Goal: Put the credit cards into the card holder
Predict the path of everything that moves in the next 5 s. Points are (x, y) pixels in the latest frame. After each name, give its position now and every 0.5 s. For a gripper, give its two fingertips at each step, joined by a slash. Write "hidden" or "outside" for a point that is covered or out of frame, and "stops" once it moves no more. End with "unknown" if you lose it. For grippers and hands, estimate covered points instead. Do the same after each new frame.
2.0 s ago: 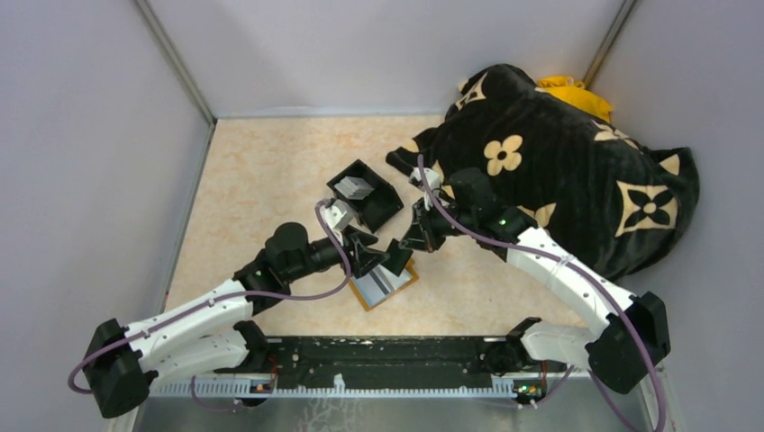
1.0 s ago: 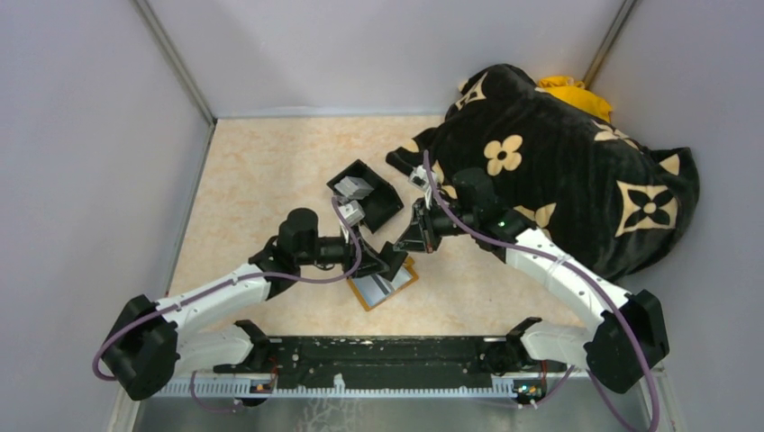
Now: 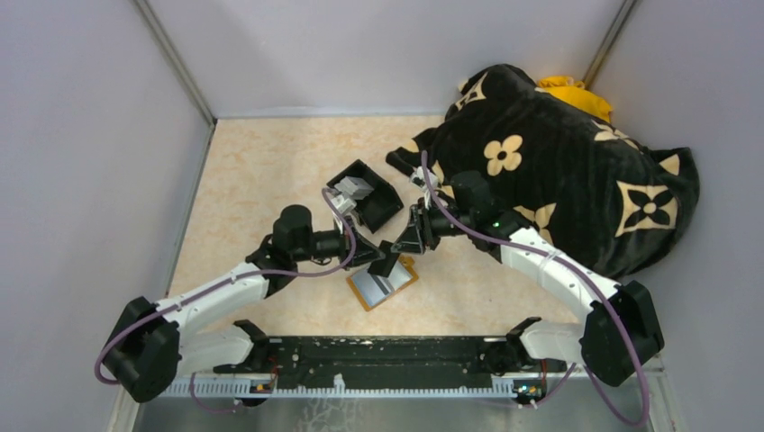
black credit card: (384, 259) (364, 265) (343, 272) (345, 280) (347, 288) (345, 292) (342, 292) (341, 290) (341, 283) stops
robot's left gripper: (384, 253)/(384, 253) (348, 243)/(348, 243) (340, 267)/(340, 267) (340, 278)/(340, 278) (343, 282)/(343, 282) (345, 290)/(345, 290) (336, 289)/(336, 289) (336, 286)/(336, 286) (337, 281)/(337, 281) (335, 269)/(335, 269) (339, 273)/(339, 273)
robot's right gripper: (391, 247)/(396, 243) (391, 243)/(401, 237) (397, 258)/(404, 254) (399, 262)/(409, 257) (402, 268)/(413, 263) (405, 266)/(406, 265) (405, 267)/(405, 267) (404, 270)/(405, 270) (409, 277)/(409, 277) stops

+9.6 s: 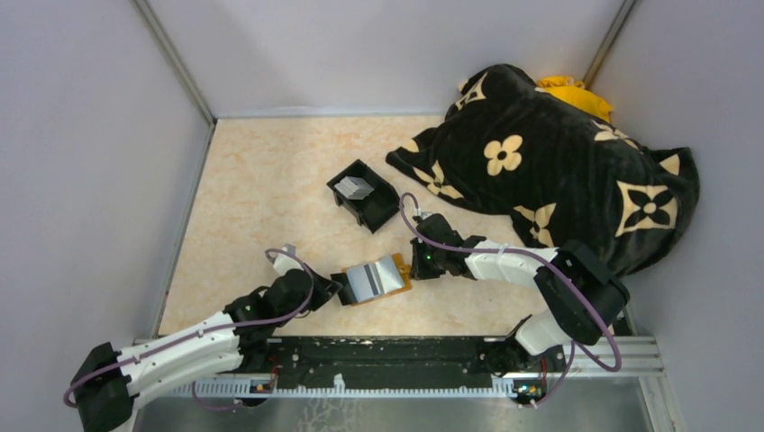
black credit card: (344, 289) (345, 288) (346, 287) (346, 287) (346, 287) (345, 289) (346, 287) (348, 285) (352, 281) stops
robot's left gripper: (340, 284)/(340, 284) (342, 283)/(342, 283) (343, 283)/(343, 283) (343, 283)/(343, 283) (342, 284)/(342, 284) (342, 285)/(342, 285) (344, 284)/(344, 284) (345, 280)/(345, 280) (349, 278)/(349, 278) (355, 273)/(355, 273) (358, 269)/(358, 269)

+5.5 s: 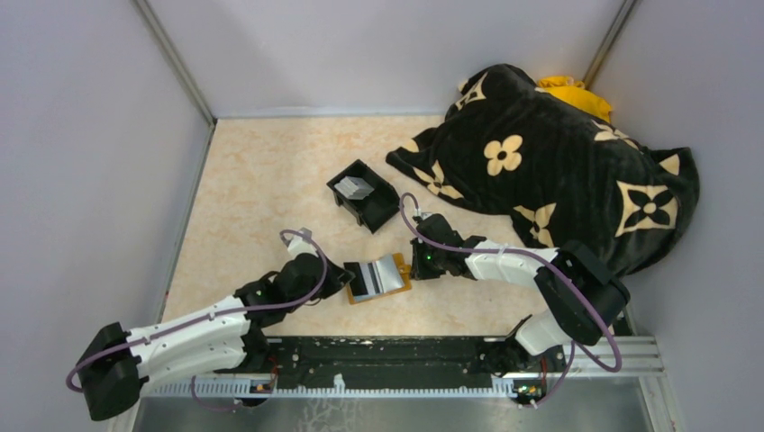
robot's right gripper: (410, 276)/(411, 276) (410, 276)/(411, 276) (410, 276)/(411, 276) (410, 276)/(411, 276) (410, 276)/(411, 276) (410, 276)/(411, 276) (411, 276)/(411, 276) (417, 261)/(418, 261) (396, 267)/(397, 267) (391, 273)/(392, 273) (391, 275)/(392, 275)

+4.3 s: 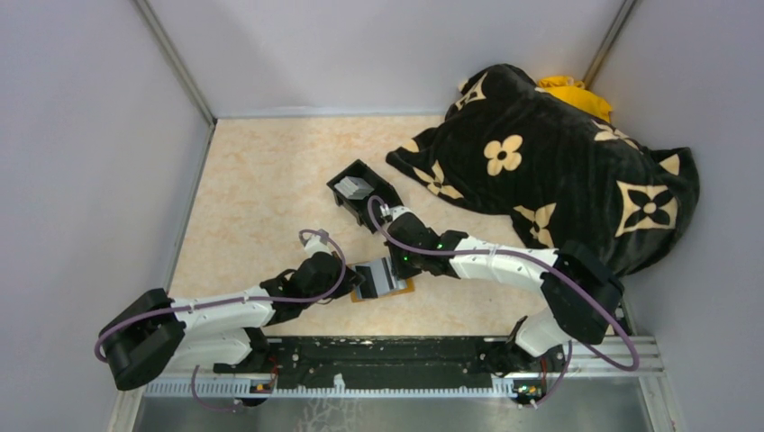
black credit card: (366, 282) (364, 279) (361, 277) (354, 280) (351, 281) (349, 283) (344, 283) stops
robot's left gripper: (363, 277)/(363, 277) (364, 278)/(364, 278) (358, 272)/(358, 272) (352, 275)/(352, 275) (349, 277)/(349, 277) (346, 278)/(346, 278) (341, 278)/(341, 278) stops
robot's right gripper: (393, 272)/(393, 272) (391, 275)/(391, 275) (394, 279)/(394, 279) (392, 275)/(392, 274) (383, 277)/(384, 277) (379, 280)/(380, 280) stops

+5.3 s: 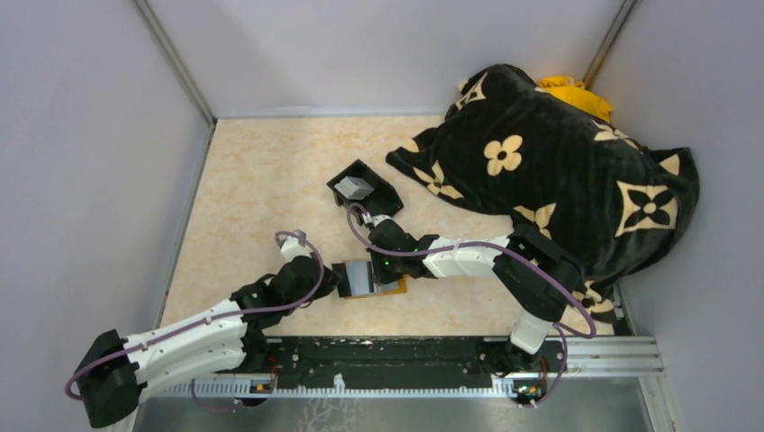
black credit card: (341, 279) (341, 280) (342, 280) (345, 278) (352, 272) (368, 270) (375, 273) (377, 275) (379, 271) (370, 255) (360, 253)
robot's left gripper: (339, 275)/(339, 275) (340, 276)/(340, 276) (342, 276)/(342, 276) (346, 274)/(346, 274) (353, 269)/(353, 269) (367, 264)/(367, 264) (374, 269)/(374, 269) (377, 272)/(377, 272) (378, 266)/(378, 266) (366, 247)/(366, 247) (336, 246)/(348, 243)
robot's right gripper: (374, 280)/(375, 280) (374, 280)/(375, 280) (374, 280)/(375, 280) (372, 280)/(376, 279) (376, 279)/(380, 277) (389, 275)/(393, 274) (400, 265)/(404, 264) (400, 261)/(404, 260) (387, 209)/(397, 206) (364, 189)/(378, 184) (351, 180)/(365, 174)

